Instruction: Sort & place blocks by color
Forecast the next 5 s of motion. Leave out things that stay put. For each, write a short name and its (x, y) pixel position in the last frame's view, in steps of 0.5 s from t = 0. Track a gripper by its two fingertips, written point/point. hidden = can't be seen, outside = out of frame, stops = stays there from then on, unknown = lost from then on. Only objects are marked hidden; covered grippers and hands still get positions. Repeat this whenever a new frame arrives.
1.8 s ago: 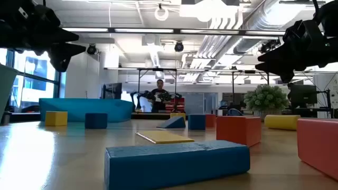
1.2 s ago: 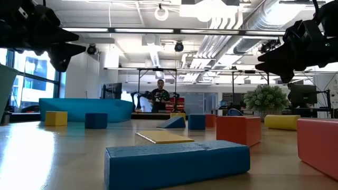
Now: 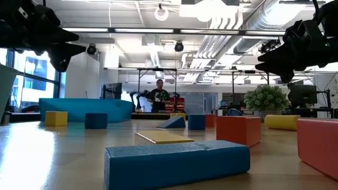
robot's right gripper: (257, 61)/(255, 68) (257, 61)/(255, 68) (257, 61)/(255, 68) (257, 61)/(255, 68) (257, 61)/(255, 68) (257, 61)/(255, 68) (256, 36)/(253, 45) outside (265, 0)/(266, 8) (260, 28)/(263, 35) (264, 52)/(270, 59)

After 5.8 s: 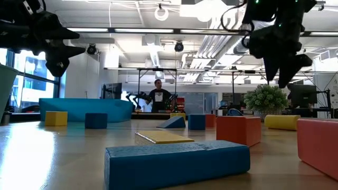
yellow cylinder block: (283, 122) (283, 122) (283, 122) (276, 111) (265, 93) (268, 38) hidden hidden hidden hidden hidden
robot's right gripper: (269, 83)/(280, 90) (275, 107)/(287, 110) (279, 124)/(291, 124) (285, 129)/(290, 128) (266, 104)/(271, 105) (258, 35)/(262, 43) outside outside outside outside outside

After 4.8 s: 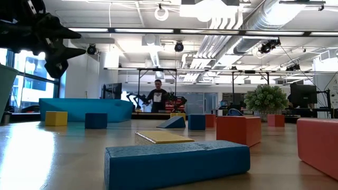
blue cube: (96, 121) (96, 121) (96, 121) (96, 121) (96, 121) (96, 121) (96, 121) (96, 121) (96, 121) (99, 117) (113, 98)
robot's left gripper: (85, 52)/(81, 38) (89, 37)/(83, 22) (88, 9)/outside (104, 7)/outside (112, 44)/(103, 39) (109, 77)/(96, 75) (104, 102)/(89, 103) (101, 116)/(86, 118) (105, 119)/(90, 121) (102, 119)/(95, 120) (122, 93)/(117, 92)
robot's right gripper: outside outside outside (318, 7)/outside (275, 17)/(293, 27) (268, 19)/(286, 29) (268, 19)/(286, 29) (263, 19)/(280, 29) (262, 19)/(279, 29) (258, 20)/(275, 30) (238, 25)/(254, 34)

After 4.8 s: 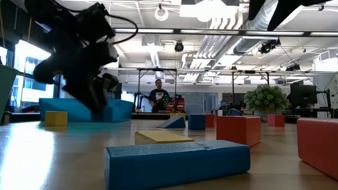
blue cube: (102, 115) (129, 74) (119, 72) (105, 85) (99, 91) hidden hidden hidden hidden hidden hidden
robot's left gripper: (108, 111)/(102, 111) (131, 74)/(128, 72) (118, 73)/(119, 73) (102, 85)/(104, 85) (97, 94)/(101, 94) (96, 95)/(102, 95) (104, 90)/(110, 85) (110, 62)/(115, 56) stops
robot's right gripper: (249, 23)/(266, 32) (225, 32)/(239, 39) (209, 47)/(218, 52) (207, 56)/(211, 61) (218, 73)/(221, 77) (215, 83)/(218, 87) (210, 81)/(212, 85) (207, 89)/(210, 93) (208, 103)/(208, 105) (210, 112)/(209, 112) (206, 115)/(206, 115)

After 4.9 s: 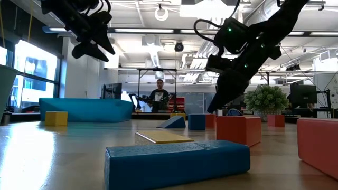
red cube: (209, 120) (208, 120) (204, 116) (185, 78) (166, 41) (149, 15) (149, 17) (152, 24) (146, 30) (114, 36) (79, 32)
robot's left gripper: (109, 61)/(114, 55) (109, 61)/(114, 55) (109, 61)/(114, 55) (112, 54)/(116, 44) (121, 37)/(124, 23) (130, 23)/(133, 6) (147, 27)/(151, 10) (151, 32)/(155, 18) (150, 32)/(153, 23) (120, 39)/(122, 30) (38, 40)/(37, 29)
robot's right gripper: (207, 113)/(208, 113) (205, 124)/(206, 124) (199, 118)/(201, 119) (167, 67)/(169, 70) (156, 33)/(159, 36) (144, 18)/(147, 20) (144, 21)/(148, 22) (148, 27)/(151, 27) (146, 27)/(151, 28) (145, 24)/(154, 29) (156, 41)/(165, 45)

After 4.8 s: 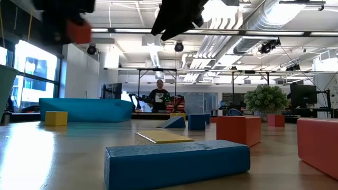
blue arch block: (201, 119) (201, 119) (201, 119) (201, 119) (201, 119) (201, 119) (201, 119) (201, 119) (202, 118) (186, 99) (165, 75)
robot's left gripper: (77, 39)/(77, 29) outside outside outside outside outside (58, 61)/(68, 50) (72, 66)/(84, 58) (88, 65)/(99, 57) (112, 54)/(118, 43) (120, 46)/(121, 35)
robot's right gripper: (153, 35)/(162, 40) (157, 45)/(166, 49) (157, 48)/(167, 53) (160, 52)/(171, 57) (174, 72)/(184, 76) (193, 83)/(198, 87) (198, 108)/(201, 109) (203, 121)/(205, 121) (204, 120)/(205, 120) (197, 100)/(198, 102) (174, 78)/(175, 82)

